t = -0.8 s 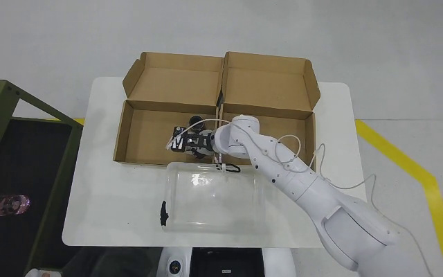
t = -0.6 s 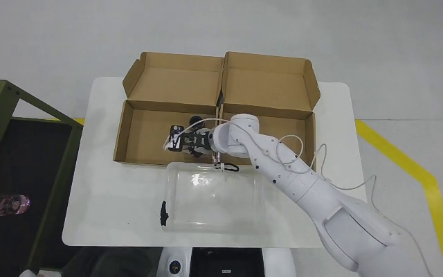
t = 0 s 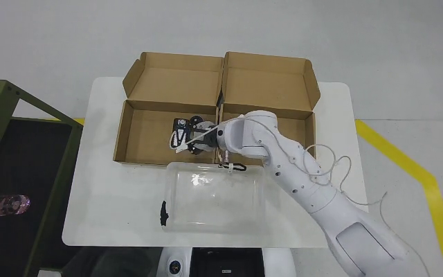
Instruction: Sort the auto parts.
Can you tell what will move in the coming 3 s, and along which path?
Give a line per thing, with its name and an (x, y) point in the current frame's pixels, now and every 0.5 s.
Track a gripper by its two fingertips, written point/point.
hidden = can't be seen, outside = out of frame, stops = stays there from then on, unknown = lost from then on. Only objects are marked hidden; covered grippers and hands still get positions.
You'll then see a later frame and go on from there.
robot's right gripper: (176, 148)/(179, 127) (197, 158)/(201, 134) (228, 167)/(236, 141) (266, 163)/(282, 138) (299, 173)/(324, 149) (308, 179)/(343, 150) (308, 179)/(343, 150)

